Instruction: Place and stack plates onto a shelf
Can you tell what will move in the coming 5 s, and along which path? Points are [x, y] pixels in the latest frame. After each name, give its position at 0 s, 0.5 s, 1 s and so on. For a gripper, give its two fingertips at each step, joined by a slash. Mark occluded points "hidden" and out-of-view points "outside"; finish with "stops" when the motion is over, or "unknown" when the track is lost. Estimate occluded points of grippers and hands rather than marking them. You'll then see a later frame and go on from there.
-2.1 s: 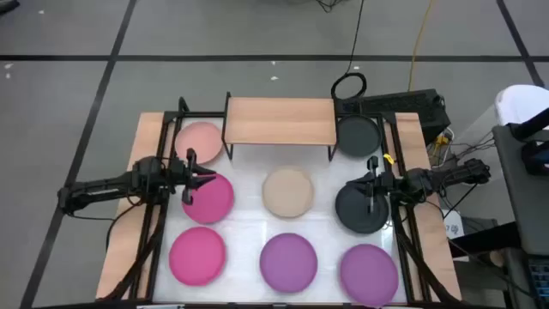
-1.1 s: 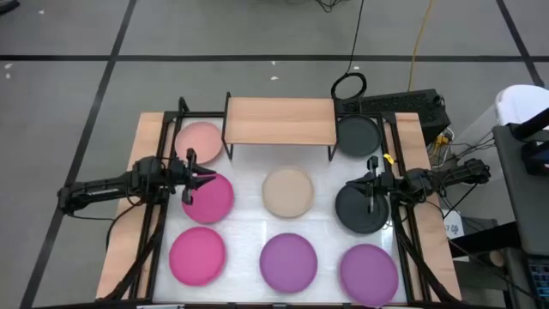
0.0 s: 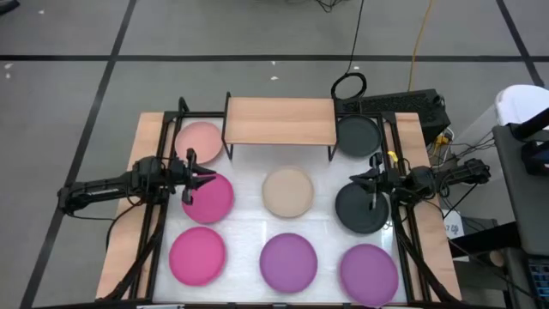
dark grey plate: [362, 207] [362, 207] [362, 207] [361, 205] [358, 199] [354, 193] [345, 184] [327, 171] [317, 155] [313, 138] [309, 121]
robot's right gripper: [350, 178]/[350, 178] [389, 154]/[389, 154] [337, 164]/[337, 164] [341, 209]/[340, 200] [341, 221]/[342, 210] [337, 224]/[339, 214] [340, 215]/[340, 214] [329, 204]/[329, 204] [313, 158]/[313, 158] [303, 136]/[303, 136] [301, 137]/[301, 137]

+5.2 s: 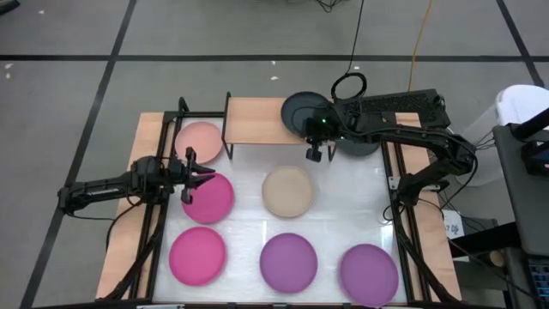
dark grey plate: [307, 114] [307, 114] [307, 114] [307, 114] [307, 114] [307, 114] [307, 114] [312, 115] [318, 115] stops
bright pink plate: [208, 197] [208, 197] [208, 197] [208, 197] [208, 197] [209, 197] [210, 197] [220, 194] [235, 187] [258, 165] [308, 112]
wooden shelf with black legs: [280, 123] [280, 123] [280, 123] [280, 123] [280, 123] [280, 123] [280, 123] [285, 123] [292, 124] stops
robot's left gripper: [216, 172]/[216, 177] [216, 172]/[216, 177] [215, 170]/[214, 175] [218, 161]/[219, 165] [221, 176]/[220, 182] [225, 173]/[223, 185] [223, 173]/[221, 184] [221, 176]/[221, 176] [236, 159]/[236, 160] [258, 124]/[258, 125] [292, 88]/[292, 89]
robot's right gripper: [299, 136]/[299, 135] [296, 140]/[298, 132] [306, 148]/[307, 137] [316, 163]/[315, 150] [316, 168]/[315, 156] [314, 177]/[313, 165] [313, 178]/[312, 166] [324, 177]/[322, 165] [353, 173]/[350, 160] stops

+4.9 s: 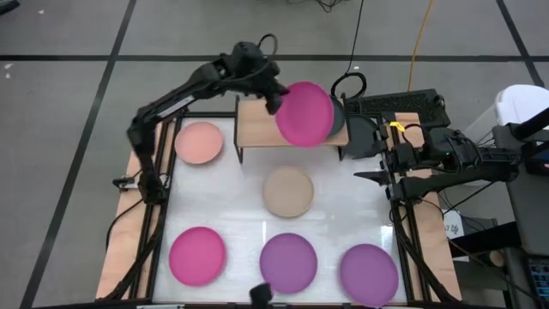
bright pink plate: [305, 114] [315, 106] [317, 103] [317, 106] [318, 115] [317, 115] [313, 114] stops
robot's left gripper: [288, 91]/[288, 91] [295, 80]/[295, 81] [298, 83]/[299, 84] [297, 81]/[299, 85] [268, 99]/[271, 104] [242, 120]/[243, 126] [233, 113]/[235, 119] [243, 100]/[245, 107] [245, 119]/[247, 126] [244, 131]/[245, 138] [247, 143]/[248, 151]
robot's right gripper: [354, 174]/[351, 161] [354, 174]/[351, 161] [352, 175]/[349, 161] [351, 175]/[348, 162] [351, 176]/[348, 162] [350, 175]/[348, 162] [349, 175]/[346, 162] [344, 167]/[346, 156] [353, 159]/[356, 150] [352, 155]/[356, 147] [336, 154]/[340, 145]

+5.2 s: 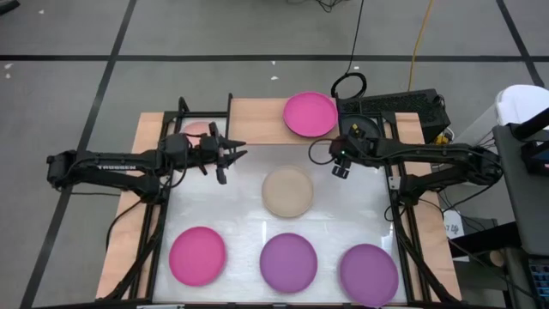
dark green plate: [357, 136] [357, 136] [357, 136] [356, 135] [355, 135] [357, 134] [359, 133] [364, 127] [362, 101] [326, 94] [302, 106]
robot's left gripper: [247, 144]/[248, 151] [247, 148]/[248, 155] [247, 151]/[248, 159] [232, 152]/[233, 159] stops
robot's right gripper: [335, 153]/[338, 145] [327, 152]/[331, 143] [348, 163]/[351, 154] [349, 156]/[353, 148] [349, 156]/[354, 148] [350, 154]/[355, 147] [350, 154]/[352, 151] [351, 145]/[351, 144] [357, 116]/[357, 116] [318, 112]/[318, 112] [298, 129]/[298, 129]

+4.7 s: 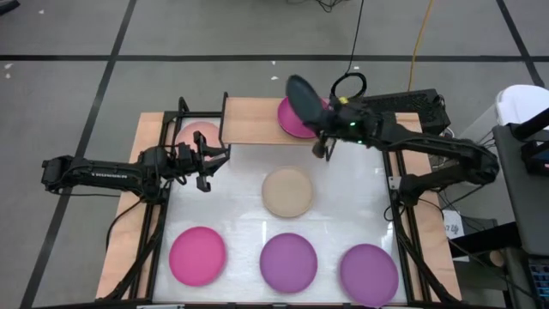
dark green plate: [305, 100] [301, 110] stops
robot's left gripper: [229, 150]/[230, 157] [229, 150]/[230, 158] [230, 148]/[232, 155] [219, 145]/[224, 150] [208, 151]/[213, 156] [203, 153]/[207, 158] [204, 156]/[207, 160] [204, 162]/[204, 162] [210, 164]/[210, 165] [210, 165]/[214, 171] [210, 163]/[213, 170]
robot's right gripper: [303, 123]/[303, 123] [298, 130]/[298, 129] [302, 132]/[305, 124] [313, 170]/[312, 160] [313, 188]/[313, 178] stops

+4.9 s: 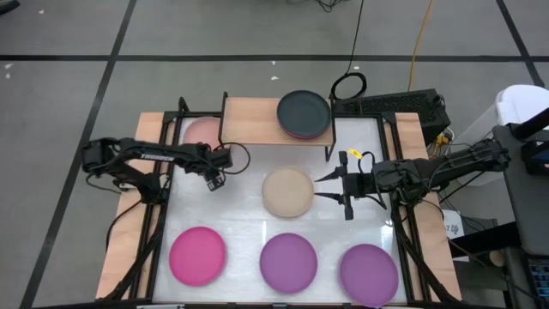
robot's left gripper: [209, 164]/[213, 171] [211, 166]/[211, 166] [210, 166]/[210, 166] [209, 158]/[212, 163] [211, 159]/[214, 166] [210, 160]/[213, 166] [210, 165]/[210, 165] [209, 164]/[209, 164] [226, 155]/[226, 155] [218, 159]/[218, 159] [226, 147]/[226, 147]

